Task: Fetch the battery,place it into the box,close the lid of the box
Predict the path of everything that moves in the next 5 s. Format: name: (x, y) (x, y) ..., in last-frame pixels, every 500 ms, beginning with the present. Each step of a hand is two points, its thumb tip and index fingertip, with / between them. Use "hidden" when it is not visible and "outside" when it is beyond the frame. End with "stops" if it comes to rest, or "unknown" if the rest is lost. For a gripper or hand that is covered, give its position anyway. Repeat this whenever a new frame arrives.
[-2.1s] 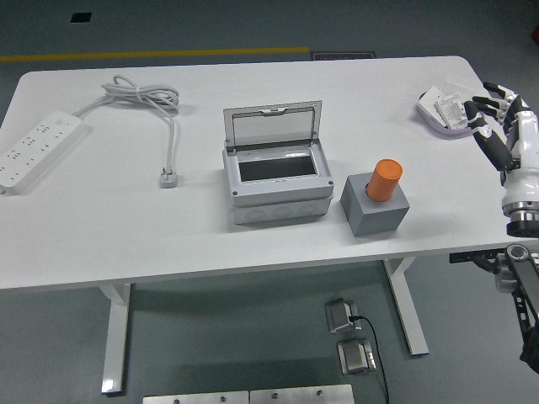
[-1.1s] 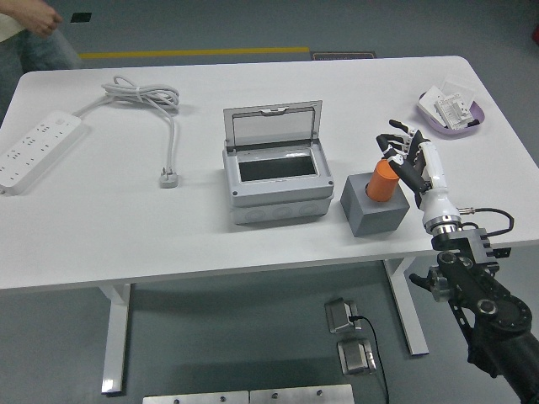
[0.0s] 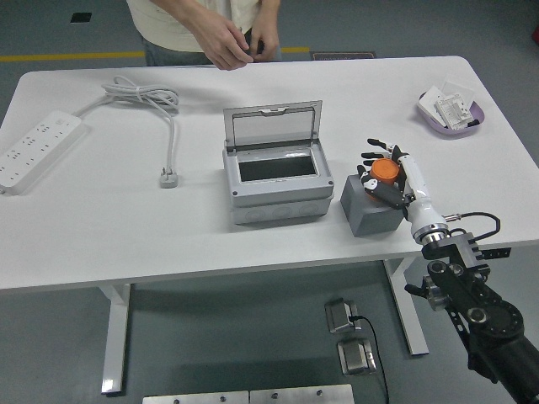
orange cylindrical battery: (382, 180) (382, 181) (383, 183) (375, 183) (376, 165) (356, 140) (315, 131) (292, 141) (282, 152) stops
black and white robot hand: (359, 167)/(368, 141) (365, 167)/(369, 143) (368, 167)/(371, 149) (360, 166)/(360, 155) (359, 150)/(360, 140) (337, 132)/(335, 120) (293, 137)/(289, 121) (272, 155)/(267, 132) (263, 167)/(259, 141) (262, 164)/(258, 139) (264, 161)/(260, 139)
human hand on the left: (248, 47)/(253, 61) (238, 124)/(275, 128) (232, 123)/(275, 138) (224, 123)/(269, 139) stops
human hand on the right: (253, 55)/(257, 60) (366, 57)/(373, 63) (326, 60)/(333, 66) (319, 59)/(326, 65) stops

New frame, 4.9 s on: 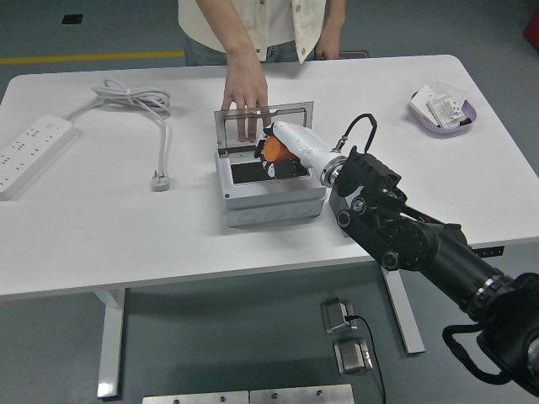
orange cylindrical battery: (283, 148) (284, 148) (283, 165) (274, 167) hidden hidden hidden hidden hidden hidden hidden
transparent hinged box lid: (264, 127) (264, 127) (264, 127) (264, 127) (264, 127) (264, 127) (264, 127) (264, 127) (265, 132) (266, 146) (267, 150)
black and white robot hand: (264, 162)/(260, 139) (264, 161)/(260, 139) (252, 169)/(256, 141) (239, 170)/(248, 140) (236, 156)/(243, 123) (250, 104)/(257, 70) (276, 86)/(286, 61) (293, 110)/(305, 95) (283, 121)/(297, 108) (276, 146)/(290, 132) (272, 153)/(285, 138)

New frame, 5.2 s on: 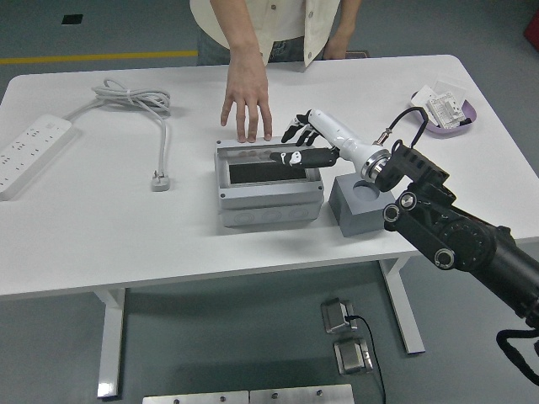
transparent hinged box lid: (267, 151) (267, 165) stops
black and white robot hand: (270, 156)/(283, 140) (271, 167)/(281, 151) (297, 140)/(311, 125) (387, 102)/(398, 94) (436, 94)/(441, 84) (458, 87)/(452, 75) (461, 91)/(454, 77) (461, 102)/(457, 88) (459, 114)/(455, 100) (455, 118)/(450, 105) (455, 122)/(448, 109)
human hand on the left: (223, 125)/(268, 140) (230, 106)/(267, 102) (72, 12)/(64, 24) outside outside outside outside outside outside outside outside
human hand on the right: (323, 60)/(329, 66) (326, 58)/(334, 62) (179, 57)/(187, 64) outside outside outside outside outside outside outside outside

